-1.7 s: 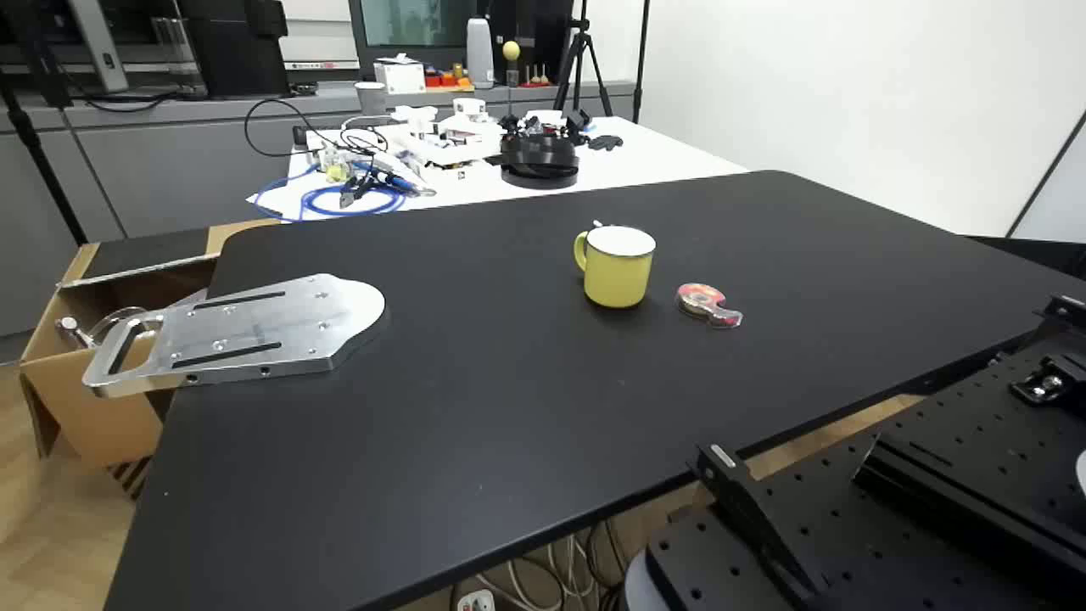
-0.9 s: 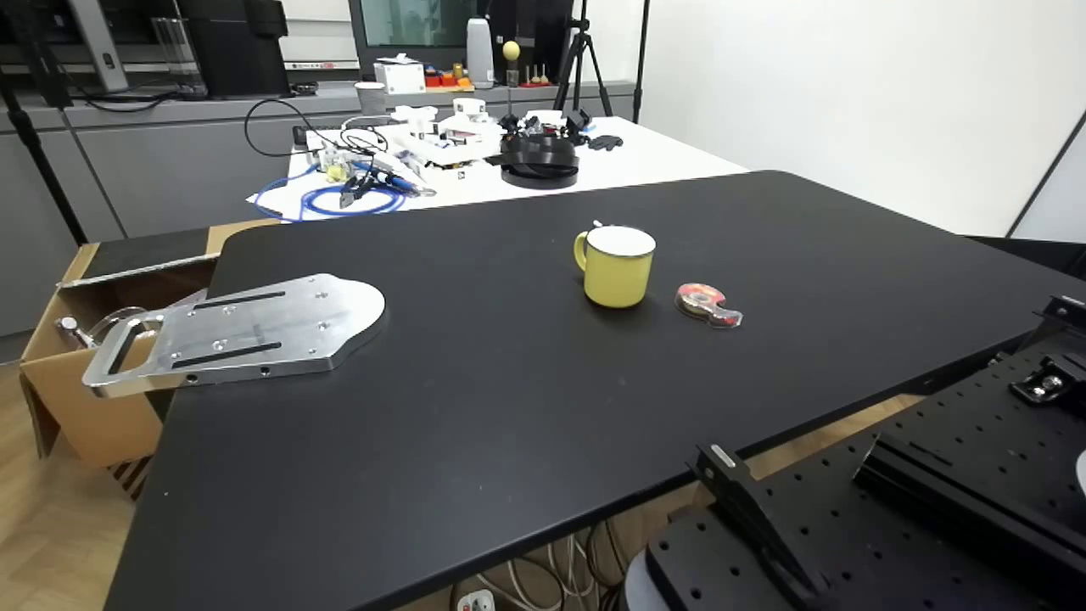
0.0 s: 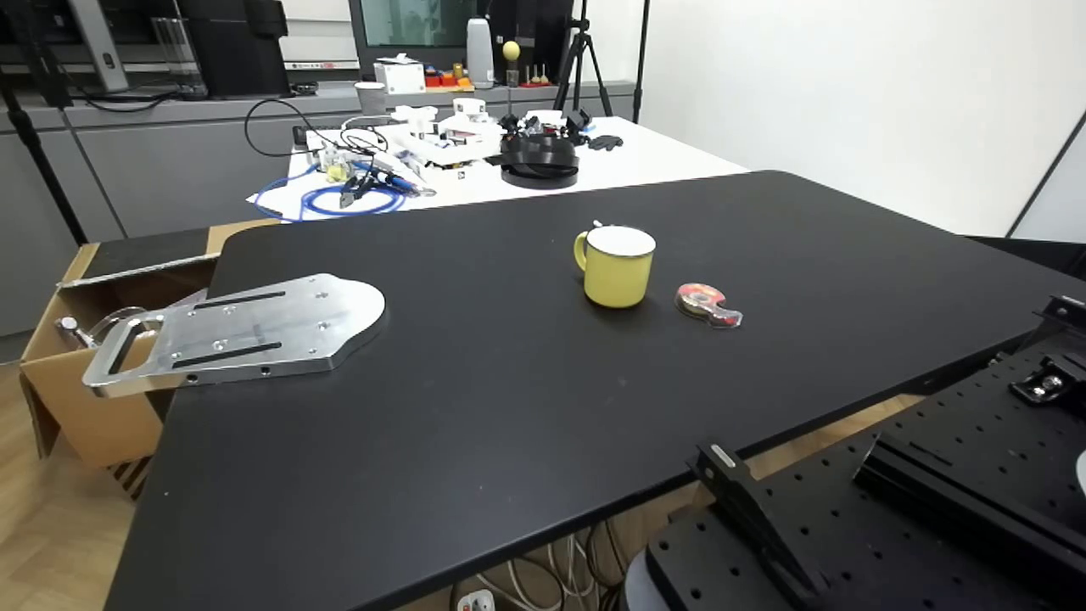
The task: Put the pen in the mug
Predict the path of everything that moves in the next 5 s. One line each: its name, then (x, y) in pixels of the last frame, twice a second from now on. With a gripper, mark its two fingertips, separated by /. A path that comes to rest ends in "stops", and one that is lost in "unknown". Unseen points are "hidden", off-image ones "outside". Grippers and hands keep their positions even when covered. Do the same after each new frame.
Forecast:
gripper: outside outside outside outside outside outside outside outside outside (643, 15)/(598, 12) (657, 116)/(613, 117)

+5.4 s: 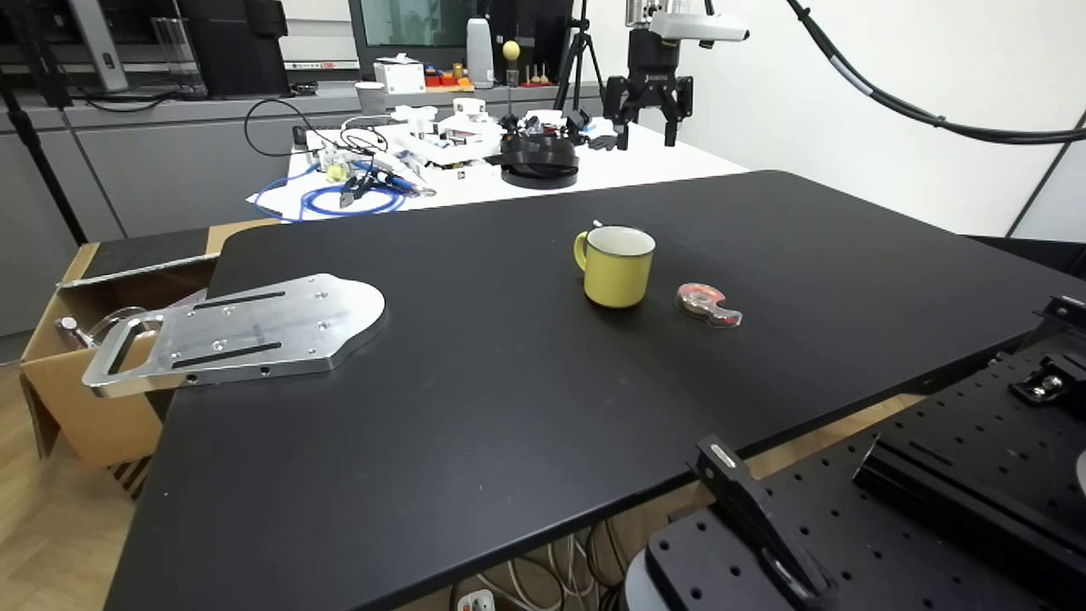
white and grey pen: (616, 233) (616, 233) (616, 233) (616, 233) (616, 233) (617, 230) (617, 226) (643, 186) (687, 146) (701, 128) (678, 151)
gripper: (667, 147)/(624, 150) (663, 149)/(620, 153) (632, 192)/(591, 196) (625, 217)/(584, 222) (626, 236)/(591, 241) (617, 241)/(601, 243) (618, 235)/(612, 236) (647, 186)/(640, 186) (699, 146)/(692, 146) (708, 132)/(701, 131) (684, 154)/(677, 154)

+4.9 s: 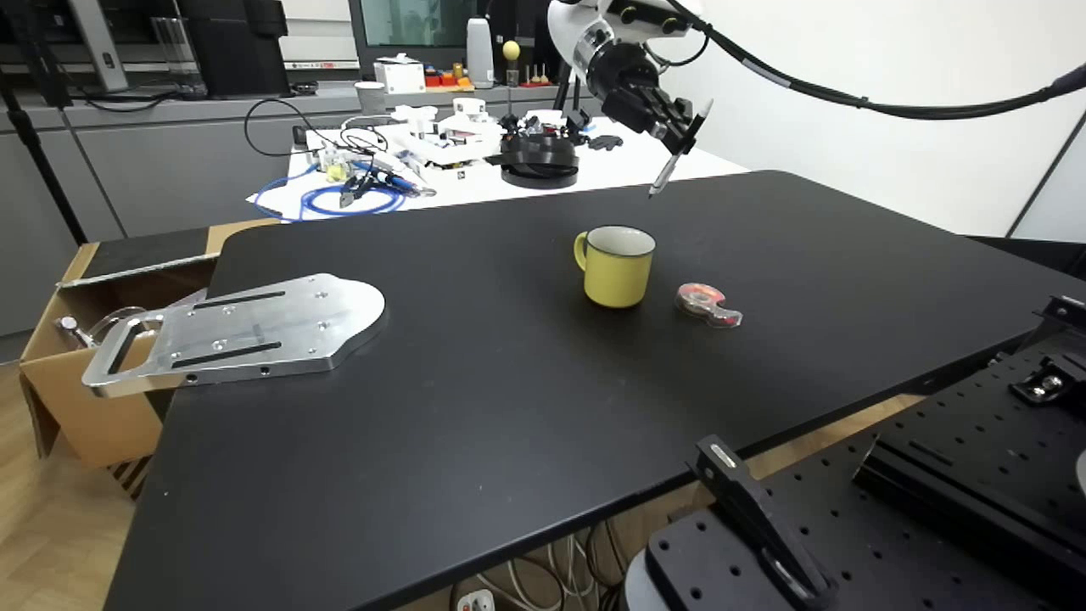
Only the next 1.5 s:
white and grey pen: (680, 148) (662, 174) (637, 215) (631, 260)
gripper: (687, 152)/(679, 152) (670, 176)/(662, 176) (642, 213)/(635, 212) (635, 211)/(605, 208)

